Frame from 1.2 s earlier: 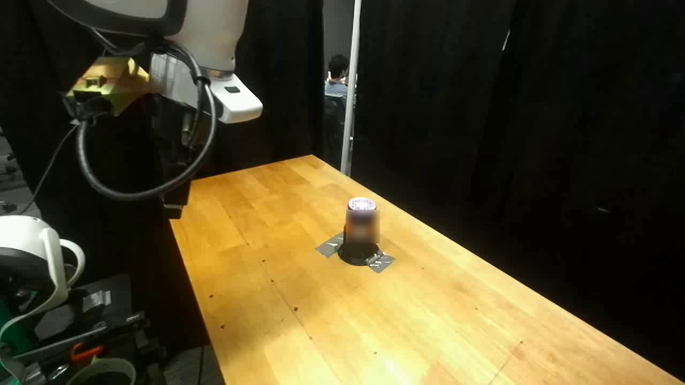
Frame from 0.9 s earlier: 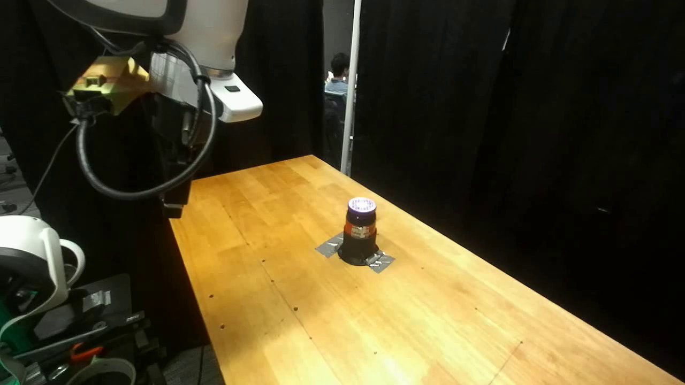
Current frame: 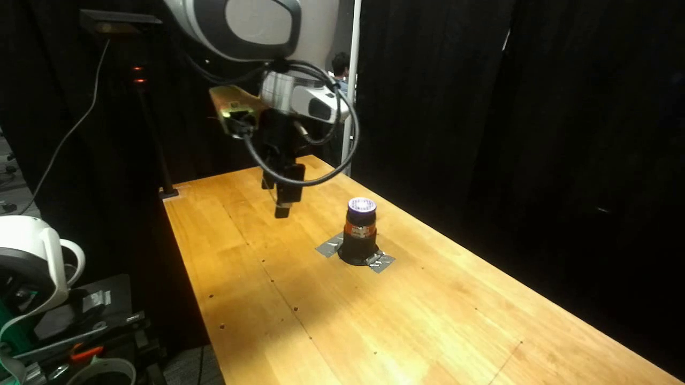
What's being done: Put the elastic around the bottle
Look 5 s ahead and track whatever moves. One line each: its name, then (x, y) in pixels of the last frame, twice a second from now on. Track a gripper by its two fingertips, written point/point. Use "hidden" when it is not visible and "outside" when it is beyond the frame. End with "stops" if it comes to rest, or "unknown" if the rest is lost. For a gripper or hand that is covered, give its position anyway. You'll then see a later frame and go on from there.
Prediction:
thin elastic band: (274, 197) (343, 190) (372, 197) (376, 204) (367, 209) (358, 213) (353, 217) (349, 221) (352, 226) stops
gripper: (283, 216)/(269, 189) (354, 208)/(331, 187) (386, 211)/(361, 194) (388, 220)/(363, 203) (377, 225)/(352, 208) (371, 228)/(346, 210) (362, 231)/(337, 214) (351, 236)/(331, 221) (337, 240)/(331, 235) (331, 247)/(326, 243) (335, 244)/(331, 239)

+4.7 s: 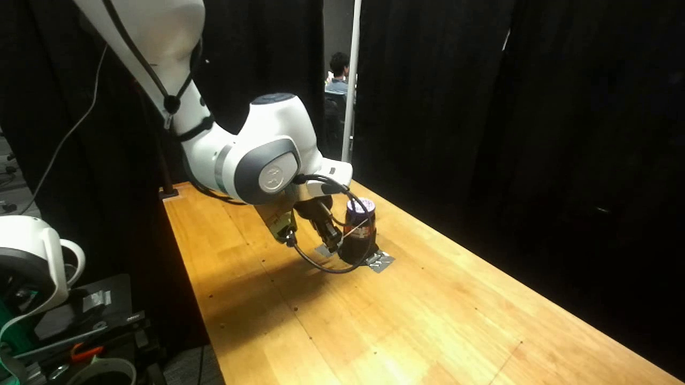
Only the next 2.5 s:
gripper: (332, 248)/(327, 244) (332, 241)/(328, 236) (318, 234)/(316, 229) (319, 222)/(317, 217) (319, 211)/(317, 205) (327, 236)/(319, 217)

